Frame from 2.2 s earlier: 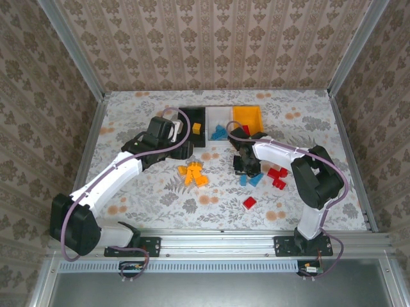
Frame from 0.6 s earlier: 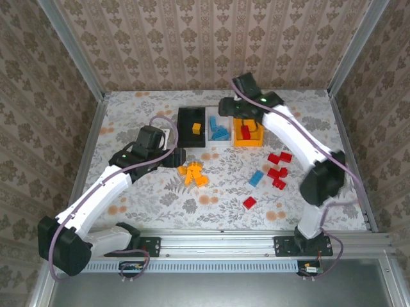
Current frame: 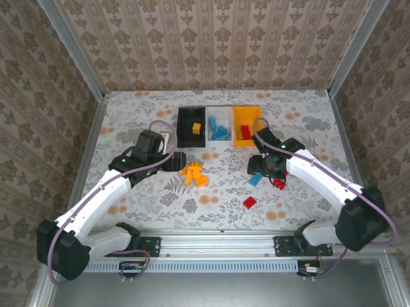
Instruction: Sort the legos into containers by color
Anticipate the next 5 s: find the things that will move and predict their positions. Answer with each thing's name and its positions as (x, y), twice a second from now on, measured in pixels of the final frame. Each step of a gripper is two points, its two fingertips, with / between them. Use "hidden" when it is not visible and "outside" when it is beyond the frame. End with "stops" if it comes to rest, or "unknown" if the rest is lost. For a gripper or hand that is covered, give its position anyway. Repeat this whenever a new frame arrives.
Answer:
wide blue lego brick: (256, 178) (256, 178) (255, 178) (251, 173) (238, 154) (223, 127) (222, 122) stops
robot's left gripper: (165, 158)/(183, 159) (162, 159)/(180, 160) (162, 161)/(180, 162) (161, 161)/(180, 162) (160, 161)/(179, 161) (152, 164)/(172, 162) (148, 165)/(169, 162) (165, 173)/(185, 174) (178, 178)/(192, 181) (186, 176)/(194, 178) (187, 177)/(191, 178)
robot's right gripper: (253, 170)/(271, 173) (246, 174)/(262, 177) (248, 175)/(262, 177) (251, 176)/(259, 177) (234, 151)/(241, 152) (214, 118)/(220, 118) (215, 117)/(227, 118) (234, 141)/(248, 141) (238, 159)/(251, 160) stops

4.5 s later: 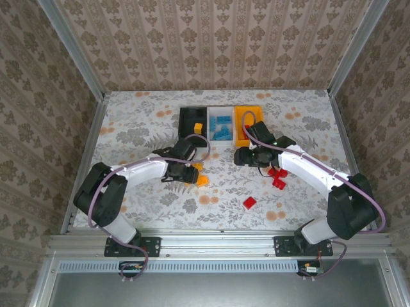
long orange lego brick: (188, 177) (187, 176) hidden (184, 125) (185, 128) (187, 133) stops
robot's left gripper: (186, 176)/(194, 178) (187, 177)/(191, 178) (180, 151)/(184, 151) (182, 119)/(186, 120) (185, 121)/(189, 121) (185, 125)/(193, 126) (172, 138)/(184, 140) (175, 162)/(191, 167) (178, 161)/(192, 171) (178, 164)/(188, 173) (178, 168)/(184, 172)
robot's right gripper: (238, 160)/(251, 161) (238, 159)/(252, 160) (239, 161)/(252, 161) (241, 164)/(254, 165) (241, 165)/(255, 166) (241, 165)/(255, 166) (242, 165)/(255, 166) (239, 166)/(252, 167) stops

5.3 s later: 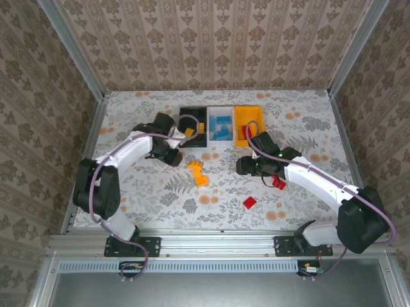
red lego brick: (249, 203) (249, 203) (249, 203) (249, 203) (249, 203) (249, 202) (249, 201) (248, 198) (248, 197) (248, 198) (249, 180)
robot's left gripper: (171, 159)/(177, 162) (175, 119)/(181, 121) (186, 114)/(193, 115) (188, 116)/(198, 119) (182, 118)/(197, 123) (161, 121)/(182, 126) (142, 130)/(164, 131) (143, 132)/(164, 133) stops
robot's right gripper: (240, 168)/(253, 169) (239, 168)/(253, 168) (245, 176)/(258, 177) (246, 179)/(260, 180) (244, 197)/(261, 199) (245, 200)/(263, 204) (244, 201)/(261, 204) (244, 192)/(251, 193) (237, 178)/(251, 179) (242, 194)/(251, 193) (245, 189)/(249, 189)

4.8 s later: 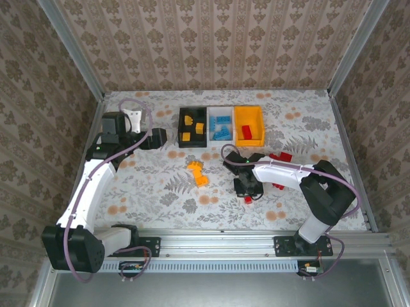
red lego brick: (247, 198) (250, 153) (249, 131) (248, 123) stops
red lego brick: (286, 157) (286, 157) (286, 157) (286, 157) (286, 157) (286, 157) (285, 157) (281, 149) (272, 130) (260, 114) (251, 122)
robot's right gripper: (245, 194)/(248, 194) (247, 149)/(251, 150) (248, 128)/(251, 128) (246, 118)/(257, 118) (279, 143)/(294, 147) (283, 155)/(296, 161) (279, 154)/(292, 160) (281, 154)/(288, 157) (283, 140)/(289, 143) (258, 110)/(264, 112) (247, 116)/(253, 118)

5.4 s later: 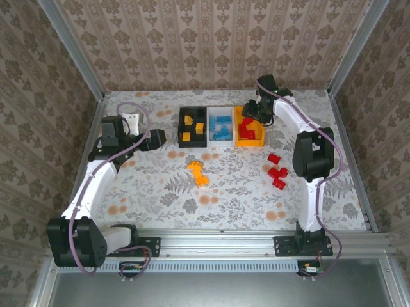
red lego brick: (274, 159) (274, 159) (274, 159) (274, 159) (275, 159) (276, 153) (276, 145) hidden (253, 119) (251, 122) (253, 125)
robot's right gripper: (245, 116)/(255, 119) (249, 117)/(261, 121) (268, 153)/(283, 157) (267, 159)/(283, 163) (269, 160)/(281, 164) (272, 155)/(282, 159) (273, 133)/(284, 137) (259, 120)/(269, 124) (246, 114)/(256, 118) (243, 117)/(255, 122) (243, 118)/(257, 124)

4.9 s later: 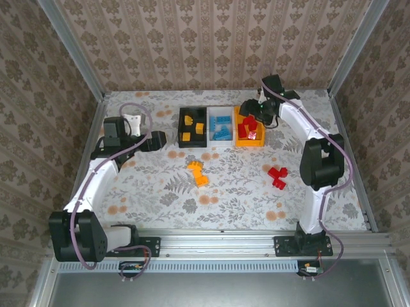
small red lego brick: (283, 172) (283, 172) (283, 172) (283, 173) (289, 172) (291, 172) (290, 172) (290, 173) (288, 167) (254, 130) (247, 129)
robot's left gripper: (146, 137)/(164, 136) (154, 144)/(175, 146) (156, 150)/(179, 152) (160, 153)/(182, 156) (160, 153)/(182, 156) (159, 154)/(181, 158) (158, 154)/(180, 157) (155, 156)/(177, 159) (154, 157)/(176, 160) (152, 158)/(175, 161) (145, 163)/(168, 164)
robot's right gripper: (242, 114)/(256, 120) (260, 150)/(276, 155) (269, 163)/(284, 168) (269, 168)/(283, 173) (275, 167)/(289, 172) (283, 163)/(297, 168) (284, 169)/(299, 174) (287, 173)/(295, 176) (286, 168)/(292, 169) (256, 131)/(262, 132) (246, 122)/(258, 124)

